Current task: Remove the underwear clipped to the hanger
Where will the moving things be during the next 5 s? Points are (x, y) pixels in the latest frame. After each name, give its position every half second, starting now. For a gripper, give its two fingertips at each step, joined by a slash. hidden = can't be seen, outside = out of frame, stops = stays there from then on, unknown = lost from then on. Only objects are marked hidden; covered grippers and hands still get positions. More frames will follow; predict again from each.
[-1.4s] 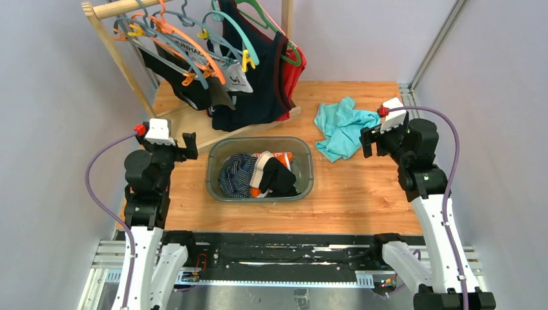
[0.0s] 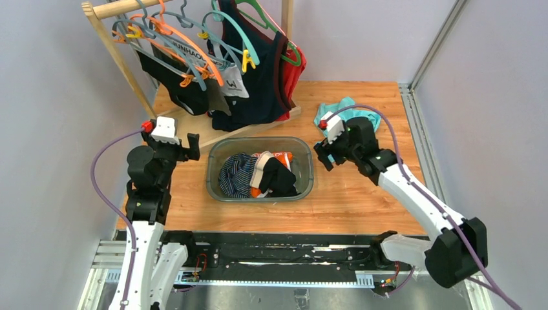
navy underwear with orange trim: (216, 62) (216, 62) (216, 62) (216, 62) (216, 62) (217, 63) (219, 67) (221, 74) stops
grey plastic bin of clothes: (259, 169) (269, 167) (278, 165) (283, 164) stops
robot's left gripper: (169, 129)/(198, 133) (173, 130)/(201, 135) (174, 125)/(202, 132) (145, 73)/(181, 76) (155, 52)/(186, 47) (152, 62)/(179, 59) (138, 67)/(172, 64) (142, 67)/(178, 68) (143, 84)/(178, 86) (142, 88)/(176, 90) (140, 88)/(175, 90)
robot's right gripper: (319, 157)/(334, 142) (305, 163)/(317, 151) (326, 152)/(337, 146) (319, 152)/(332, 144) (315, 153)/(327, 143) (316, 154)/(328, 143) (308, 144)/(319, 131) (277, 65)/(290, 50) (240, 60)/(251, 46) (236, 50)/(248, 39) (242, 44)/(254, 34)

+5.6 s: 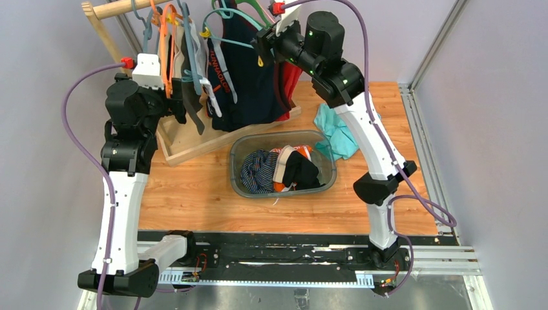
teal hanger with yellow clips: (235, 29) (237, 27) (242, 23) (244, 21) (256, 19) (271, 17) (284, 22) (279, 66) (275, 111) (270, 134) (268, 137)
navy underwear with orange trim: (222, 74) (222, 74) (222, 70) (224, 71) (229, 72) (236, 73) (241, 81) (238, 126) (235, 172) (234, 195) (233, 196)
robot's left gripper: (142, 89)/(176, 91) (143, 90)/(177, 92) (143, 91)/(178, 93) (143, 90)/(178, 92) (143, 91)/(178, 94) (146, 90)/(180, 94) (155, 89)/(188, 96) (172, 104)/(202, 123) (176, 128)/(203, 158) (205, 123)/(220, 149) (223, 145)/(227, 157)
robot's right gripper: (252, 41)/(270, 27) (258, 35)/(270, 26) (263, 32)/(267, 29) (266, 27)/(270, 24) (268, 16)/(272, 14) (279, 14)/(283, 12) (325, 14)/(329, 11) (336, 69)/(338, 64) (333, 106)/(334, 101) (321, 123)/(321, 118) (317, 124)/(317, 120)

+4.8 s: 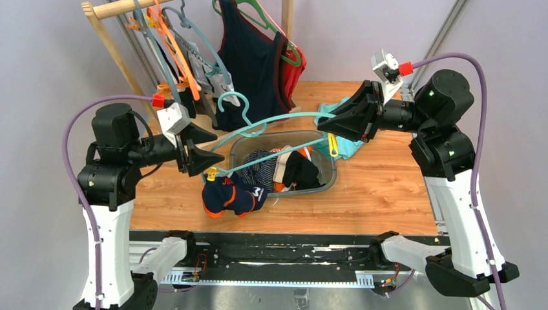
teal hanger with yellow clips: (269, 137) (267, 138) (274, 147) (279, 151) (281, 142) (281, 145) (281, 147) (280, 150) (280, 152) stops
robot's left gripper: (218, 137)/(225, 155) (224, 146)/(225, 147) (233, 150)/(234, 151) (236, 150)/(236, 152) (208, 138)/(223, 168) (206, 151)/(216, 186) (213, 152)/(219, 187) (223, 159)/(224, 183) (225, 166)/(224, 186) (227, 171)/(226, 186) (230, 175)/(229, 186)
robot's right gripper: (318, 124)/(318, 120) (315, 130)/(316, 122) (314, 143)/(317, 127) (304, 147)/(304, 145) (312, 139)/(312, 136) (315, 142)/(315, 139) (311, 142)/(312, 139) (308, 143)/(308, 141) stops

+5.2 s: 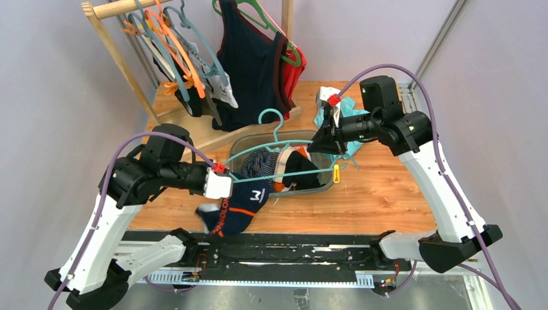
teal hanger with yellow clips: (282, 155) (284, 157) (285, 159) (289, 152) (299, 131) (311, 113) (310, 116) (311, 119) (312, 122) (320, 115) (331, 107)
navy underwear with orange trim: (235, 210) (231, 214) (231, 214) (231, 214) (231, 214) (231, 214) (230, 213) (228, 212) (226, 210) (240, 175) (263, 148)
robot's left gripper: (230, 180)/(229, 183) (231, 177)/(229, 188) (235, 179)/(234, 187) (233, 167)/(233, 193) (215, 150)/(224, 180) (217, 176)/(222, 202) (223, 173)/(232, 195) (230, 183)/(234, 191) (224, 182)/(224, 183) (232, 139)/(232, 140) (256, 97)/(256, 98)
robot's right gripper: (307, 148)/(308, 146) (310, 149)/(310, 147) (313, 152)/(313, 150) (315, 151)/(315, 148) (324, 123)/(325, 121) (331, 113)/(333, 111) (331, 116)/(333, 114) (331, 121)/(333, 119) (331, 122)/(332, 120) (340, 118)/(342, 117) (355, 111)/(358, 110)

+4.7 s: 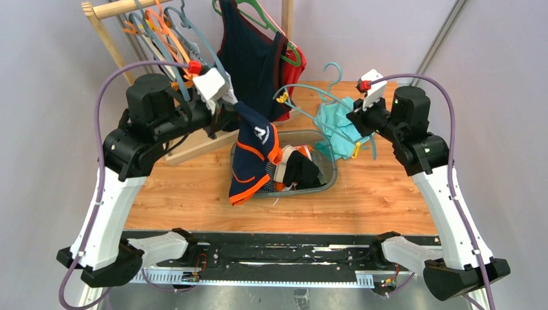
teal hanger with yellow clips: (328, 109) (335, 105) (326, 103) (313, 92) (299, 79) (277, 51) (255, 24) (243, 20) (231, 16) (225, 15) (222, 15)
navy underwear with orange trim: (253, 154) (272, 143) (267, 162) stops
robot's left gripper: (241, 110)/(241, 110) (262, 112)/(263, 113) (261, 162)/(262, 165) (251, 162)/(256, 181) (231, 147)/(243, 173) (204, 144)/(224, 167) (197, 144)/(218, 166) (196, 145)/(217, 166) (192, 144)/(215, 164) stops
robot's right gripper: (348, 114)/(350, 112) (356, 111)/(358, 110) (348, 114)/(350, 112) (341, 108)/(343, 106) (323, 83)/(325, 81) (303, 52)/(305, 50) (277, 32)/(279, 30) (255, 26)/(257, 24) (250, 17)/(252, 16) (246, 21)/(248, 19) (244, 21)/(246, 19)

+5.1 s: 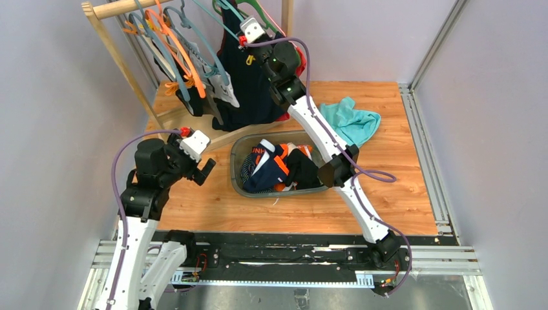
teal hanger with yellow clips: (222, 15) (220, 17) (219, 19) (224, 17) (228, 15) (232, 12) (236, 10) (235, 12) (230, 16) (242, 28) (260, 44)
robot's left gripper: (190, 144)/(212, 163) (189, 146)/(212, 164) (189, 146)/(211, 164) (190, 146)/(212, 165) (190, 146)/(212, 165) (190, 146)/(212, 166) (190, 147)/(212, 166) (190, 147)/(213, 166) (190, 147)/(213, 166) (191, 147)/(213, 167) (184, 131)/(209, 153)
robot's right gripper: (243, 21)/(245, 19) (241, 21)/(242, 19) (244, 22)/(246, 20) (250, 22)/(251, 20) (257, 17)/(258, 15) (268, 14)/(270, 12) (267, 14)/(269, 12) (263, 13)/(265, 12) (257, 17)/(261, 13) (258, 19)/(259, 18) (276, 28)/(277, 26)

